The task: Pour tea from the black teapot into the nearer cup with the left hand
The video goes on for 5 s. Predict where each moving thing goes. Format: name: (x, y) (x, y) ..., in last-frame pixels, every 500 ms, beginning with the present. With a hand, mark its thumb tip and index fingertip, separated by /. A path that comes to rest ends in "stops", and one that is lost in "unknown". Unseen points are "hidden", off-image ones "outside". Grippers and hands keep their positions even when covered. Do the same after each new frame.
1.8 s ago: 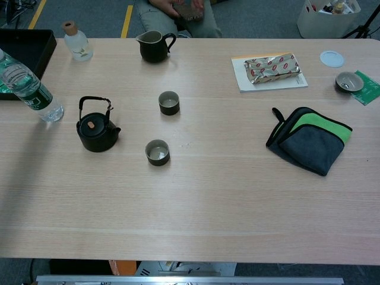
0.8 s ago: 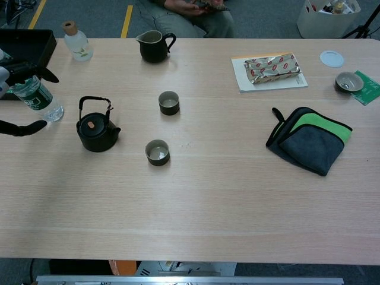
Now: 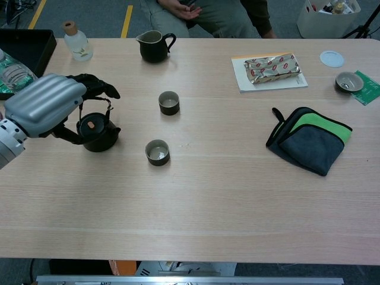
black teapot: (98, 128) (98, 128) (98, 128) (98, 128) (98, 128) (98, 128) (97, 130) (95, 132) (95, 133) (94, 135) (94, 136)
robot hand: (99, 137)/(119, 97) (112, 135)/(131, 94) (127, 130)/(135, 93) (128, 125)/(131, 92) (126, 119)/(124, 91) (123, 121)/(119, 97) (120, 121)/(114, 101) (115, 120)/(107, 104) (104, 125)/(96, 109) (94, 138)/(88, 117) (92, 149)/(92, 126)

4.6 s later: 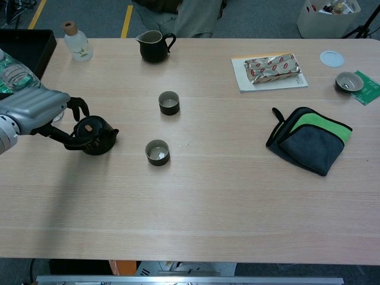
robot hand: (92, 140)/(87, 117) (91, 151)/(93, 129) (91, 160)/(95, 132) (87, 164)/(92, 132) (85, 166)/(90, 133) (88, 168)/(94, 137) (91, 171)/(96, 142) (90, 174)/(95, 146) (90, 175)/(94, 149) (89, 177)/(92, 152) (90, 178)/(91, 155)

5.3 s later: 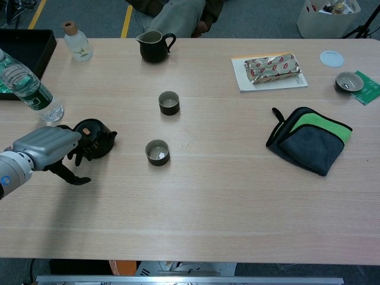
black teapot: (93, 139) (93, 138) (94, 139) (94, 146) (88, 134) (82, 126) (86, 125) (92, 125) (103, 125) (115, 126) (122, 126)
robot hand: (90, 179)/(90, 160) (94, 176)/(85, 163) (106, 157)/(90, 150) (107, 138)/(93, 131) (104, 115)/(87, 116) (94, 93)/(81, 109) (97, 104)/(85, 110) (102, 112)/(92, 113) (114, 116)/(104, 115) (125, 119)/(117, 117) (133, 121)/(124, 118)

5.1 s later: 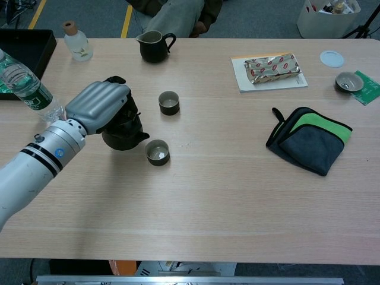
black teapot: (123, 126) (129, 128) (132, 126) (131, 125) (130, 125) (129, 127) (129, 129) (129, 131) (129, 133) (123, 127) (112, 127)
robot hand: (134, 122)/(125, 118) (142, 125)/(134, 121) (145, 126)/(137, 122) (146, 126)/(137, 122) (145, 127)/(137, 124) (144, 131)/(136, 126) (144, 132)/(136, 128) (144, 133)/(136, 129) (143, 132)/(134, 128) (134, 122)/(125, 119) (120, 120)/(112, 118)

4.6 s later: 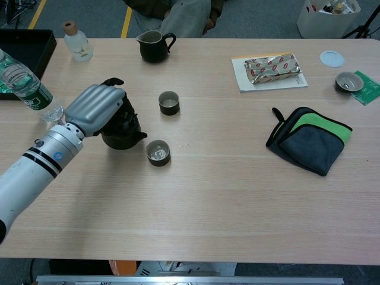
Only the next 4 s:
black teapot: (122, 126) (110, 127) (104, 128) (109, 129) (115, 131) (119, 131) stops
robot hand: (132, 121)/(123, 117) (117, 120)/(110, 118) (110, 120)/(104, 119) (114, 122)/(109, 119) (121, 123)/(116, 120) (127, 114)/(125, 113) (115, 112)/(122, 90) (78, 96)/(83, 70) (34, 107)/(37, 80)

